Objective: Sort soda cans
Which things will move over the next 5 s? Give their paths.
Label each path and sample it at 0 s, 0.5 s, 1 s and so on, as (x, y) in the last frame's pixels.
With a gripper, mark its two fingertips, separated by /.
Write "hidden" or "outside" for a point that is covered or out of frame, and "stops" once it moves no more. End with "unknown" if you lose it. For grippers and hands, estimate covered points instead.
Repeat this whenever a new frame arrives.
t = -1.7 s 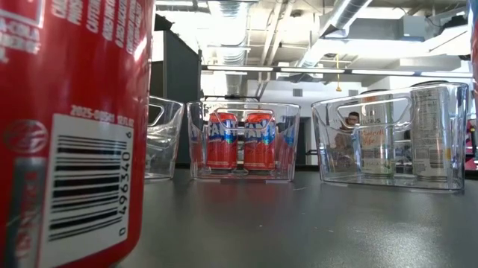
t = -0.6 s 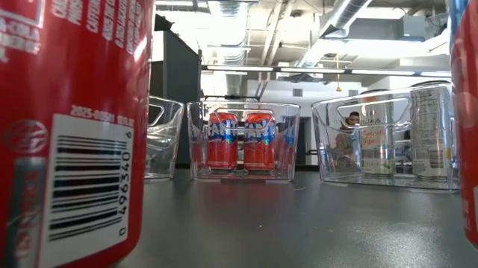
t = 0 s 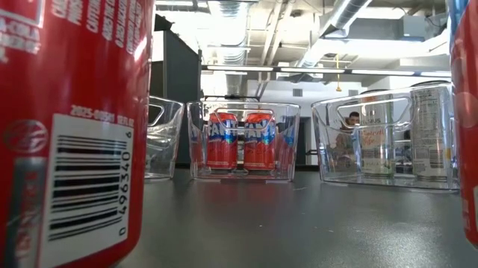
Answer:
orange Fanta can: (466, 119) (465, 119) (464, 119) (463, 119) (463, 119) (432, 101) (380, 91) (326, 83) (271, 76) (261, 88) (263, 104)
right gripper: outside outside outside outside outside (439, 54)/(448, 63) (388, 61)/(400, 67) (323, 70)/(340, 73) (259, 79)/(279, 78) (246, 94)/(268, 93) (247, 112)/(269, 110)

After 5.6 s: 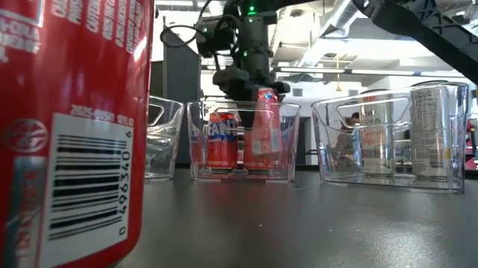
orange Fanta can: (264, 124) (262, 136) (260, 137) (258, 138) stops
right gripper: (248, 132)/(270, 131) (245, 142)/(270, 141) (242, 125)/(266, 125) (239, 108)/(262, 109) (237, 95)/(258, 97) outside outside outside outside outside outside

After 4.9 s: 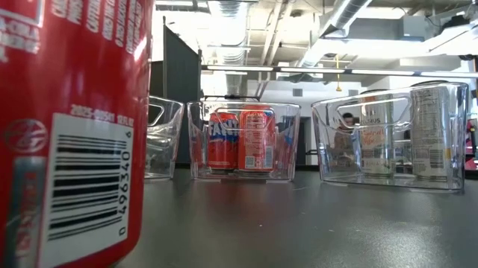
red Coca-Cola can: (73, 130) (73, 130) (73, 130) (74, 130) (75, 130) (75, 130) (75, 130) (74, 130) (84, 102) (133, 43) (156, 28)

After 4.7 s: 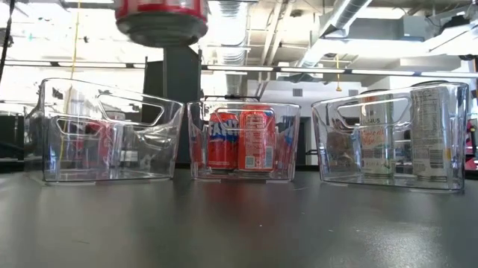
red Coca-Cola can: (161, 16) (152, 35) (137, 67) (111, 95) (106, 116) (107, 130) (104, 135) (105, 137) stops
left gripper: outside outside (158, 61)/(133, 64) (135, 93)/(112, 94) (130, 114)/(108, 114) (131, 125)/(109, 124) (131, 128)/(109, 127) (137, 125)/(110, 124) (139, 114)/(115, 114) (142, 88)/(123, 91) (145, 59)/(133, 67)

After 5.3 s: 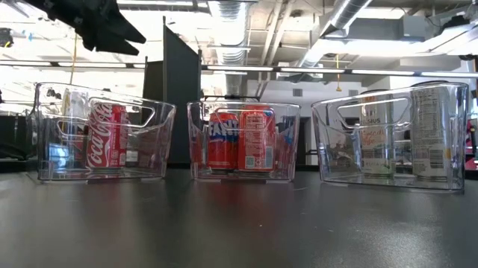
left gripper: (146, 41)/(139, 54) (143, 37)/(140, 51) (140, 24)/(143, 43) (139, 21)/(140, 37) (142, 28)/(132, 36) (144, 38)/(126, 40) (142, 62)/(123, 62) (140, 86)/(120, 85) (139, 98)/(118, 96) (138, 100)/(116, 98) (135, 101)/(114, 98)

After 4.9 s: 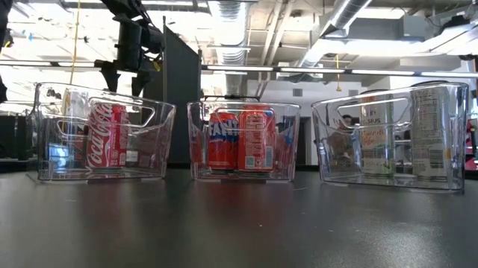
left gripper: (135, 100)/(114, 98) (133, 107)/(111, 102) (133, 110)/(109, 105) (137, 102)/(116, 98) (140, 80)/(120, 78) (133, 60)/(114, 61) (124, 52)/(107, 56) (125, 38)/(109, 43) (91, 6)/(90, 25) outside outside

